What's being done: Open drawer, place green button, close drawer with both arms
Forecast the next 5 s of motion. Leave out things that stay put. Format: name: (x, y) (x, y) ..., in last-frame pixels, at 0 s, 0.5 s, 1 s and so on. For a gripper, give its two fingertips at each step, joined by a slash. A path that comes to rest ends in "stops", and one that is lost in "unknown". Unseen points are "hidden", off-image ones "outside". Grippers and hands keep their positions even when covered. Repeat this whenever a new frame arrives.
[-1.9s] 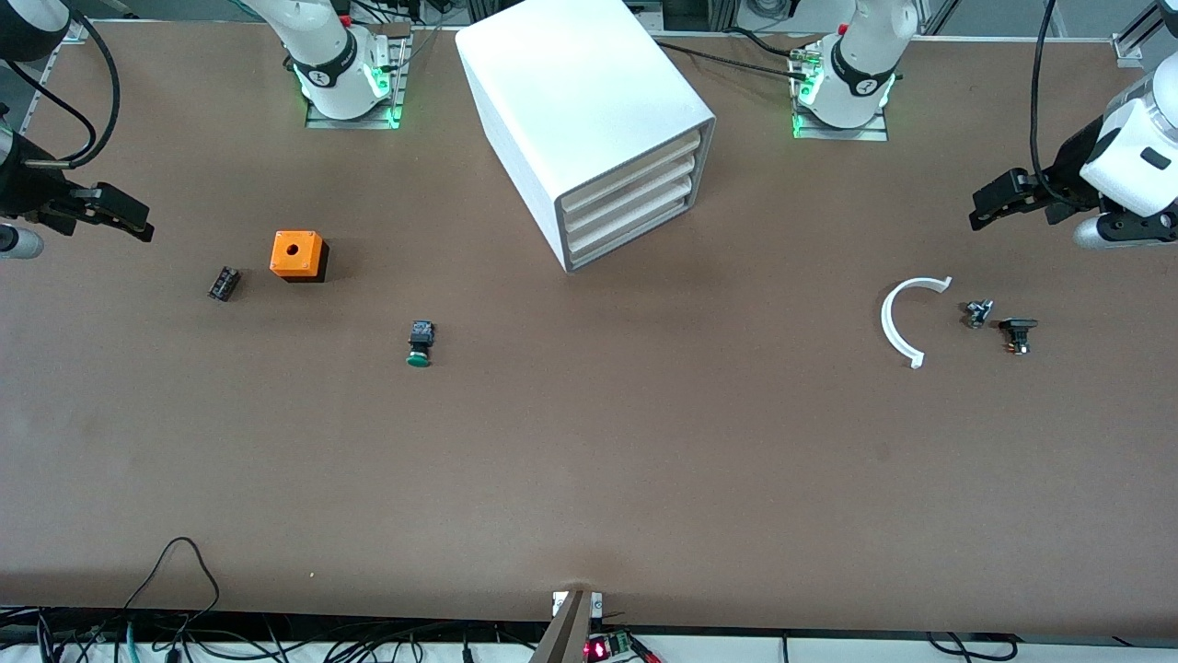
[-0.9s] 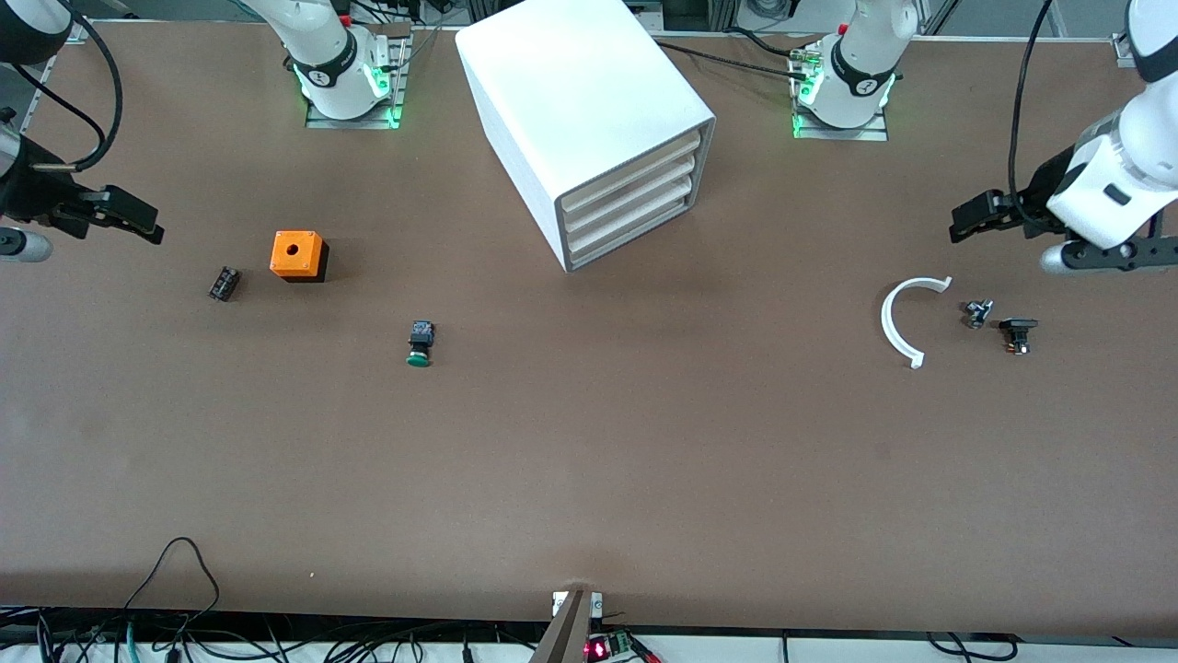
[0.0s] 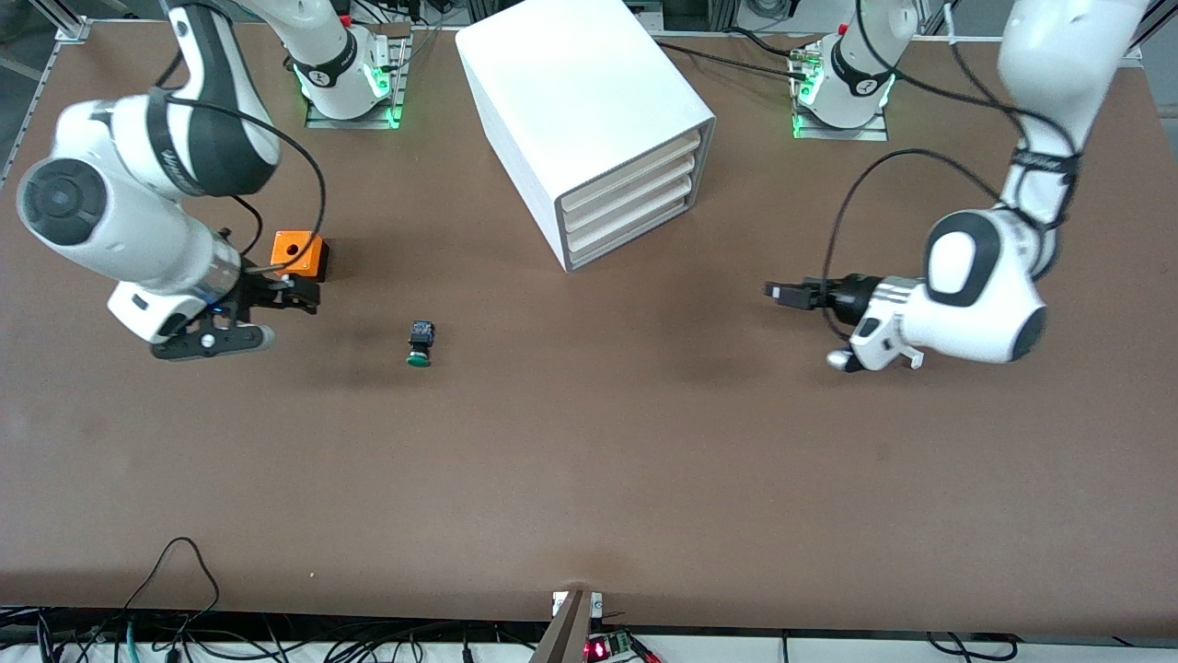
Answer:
green push button: (421, 343) (421, 343) (421, 343) (421, 343) (421, 343) (421, 343) (421, 343) (433, 359) (445, 376) (484, 378) (629, 288)
white drawer: (602, 182) (602, 182) (602, 182) (602, 182) (602, 182) (644, 233) (656, 251) stops
robot's left gripper: (766, 288)/(801, 284) (691, 260)/(714, 262) (659, 221)/(678, 230) (649, 198)/(666, 208) (652, 198)/(657, 202) (701, 259)/(705, 262) (728, 289)/(743, 298) (858, 321)/(886, 340) (1011, 240)/(1070, 260) (981, 232)/(1052, 233) (981, 235)/(1052, 233)
robot's right gripper: (247, 315)/(308, 308) (319, 321)/(375, 322) (385, 335)/(437, 331) (394, 334)/(442, 329) (390, 330)/(437, 327) (388, 328)/(434, 330) (403, 328)/(433, 328) (409, 339)/(429, 338) (401, 376)/(424, 371) (469, 375)/(488, 357) (598, 304)/(606, 281)

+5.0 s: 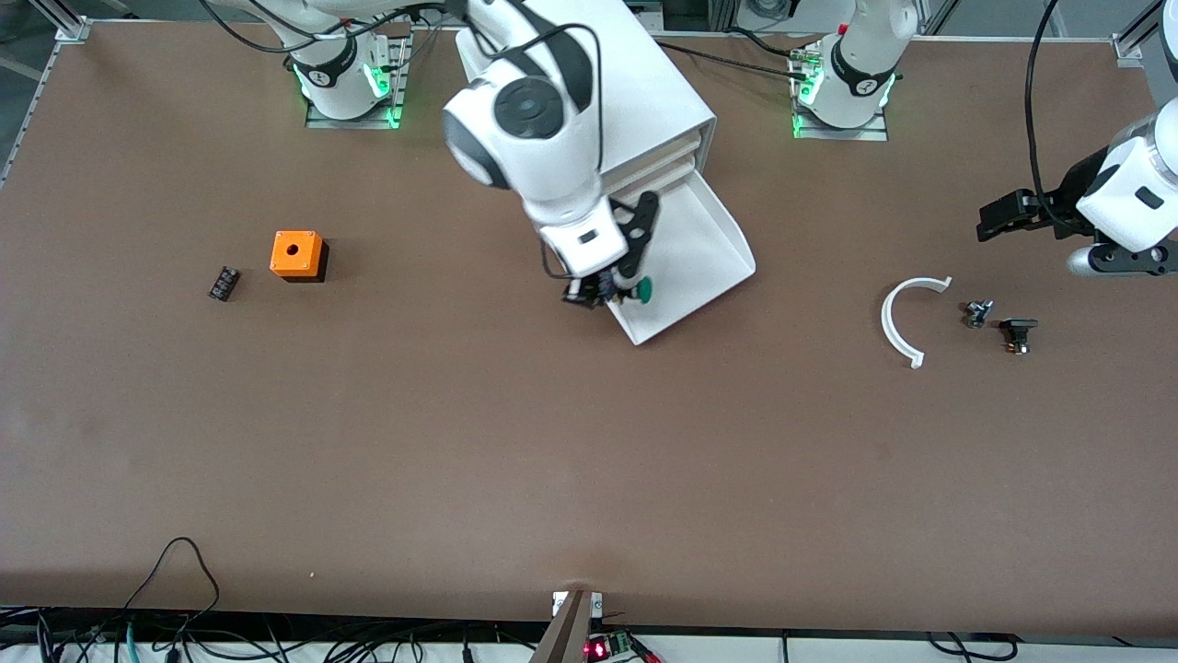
green push button: (628, 289) (659, 260) (659, 266) (659, 270) (659, 271) (659, 271) (659, 271) (659, 271) (658, 269) (643, 249) (624, 221)
white drawer: (657, 252) (657, 252) (657, 252) (657, 252) (657, 252) (657, 252) (657, 252) (657, 252) (656, 251) (640, 231) (620, 203)
robot's left gripper: (980, 235)/(1051, 233) (983, 236)/(1054, 234) (984, 236)/(1054, 234) (984, 236)/(1054, 234) (984, 236)/(1054, 234) (982, 238)/(1052, 236) (942, 273)/(1010, 272) (804, 328)/(857, 315) (721, 348)/(763, 332) (691, 308)/(730, 288) (666, 246)/(709, 228)
robot's right gripper: (594, 306)/(603, 284) (641, 282)/(640, 260) (638, 288)/(632, 268) (645, 282)/(637, 259) (651, 292)/(641, 248) (621, 312)/(624, 263) (548, 329)/(581, 279) (416, 351)/(475, 326) (237, 327)/(303, 330) (121, 281)/(191, 296) (76, 252)/(148, 268)

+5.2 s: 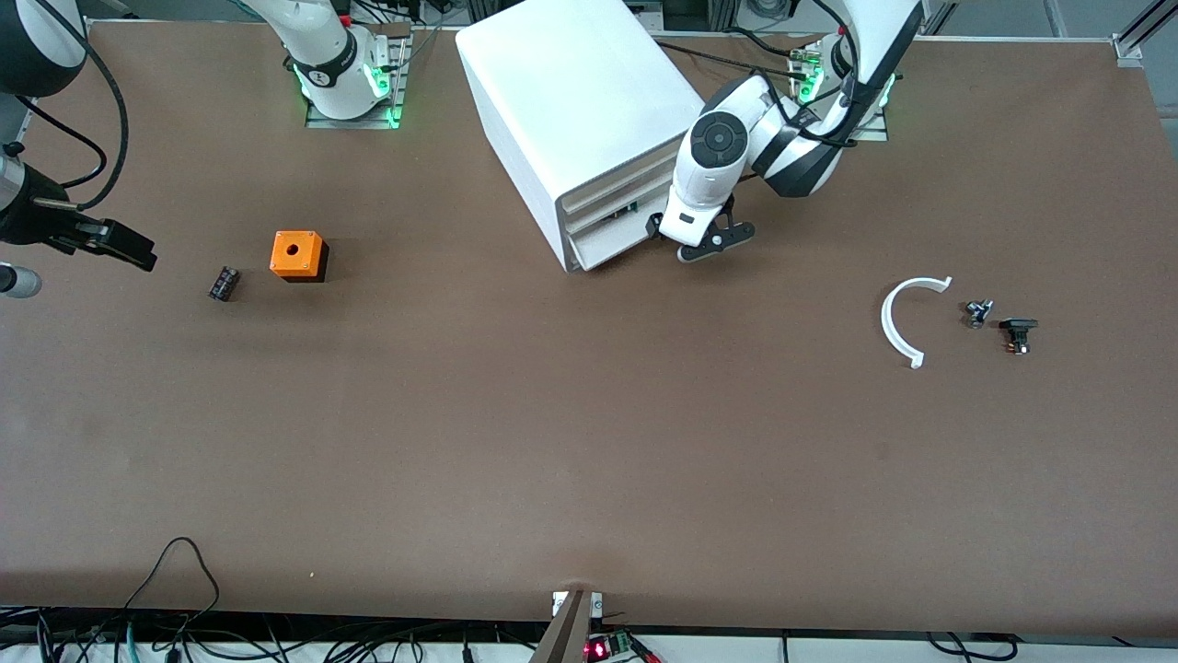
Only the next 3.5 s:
robot's left gripper: (661, 235)/(705, 218) (654, 226)/(697, 209) (650, 223)/(693, 206) (648, 231)/(690, 213) (774, 297)/(824, 275) (928, 218)/(995, 206) (933, 219)/(1005, 211) unknown
robot's right gripper: (77, 248)/(148, 264) (76, 238)/(150, 244) (93, 232)/(163, 237) stops

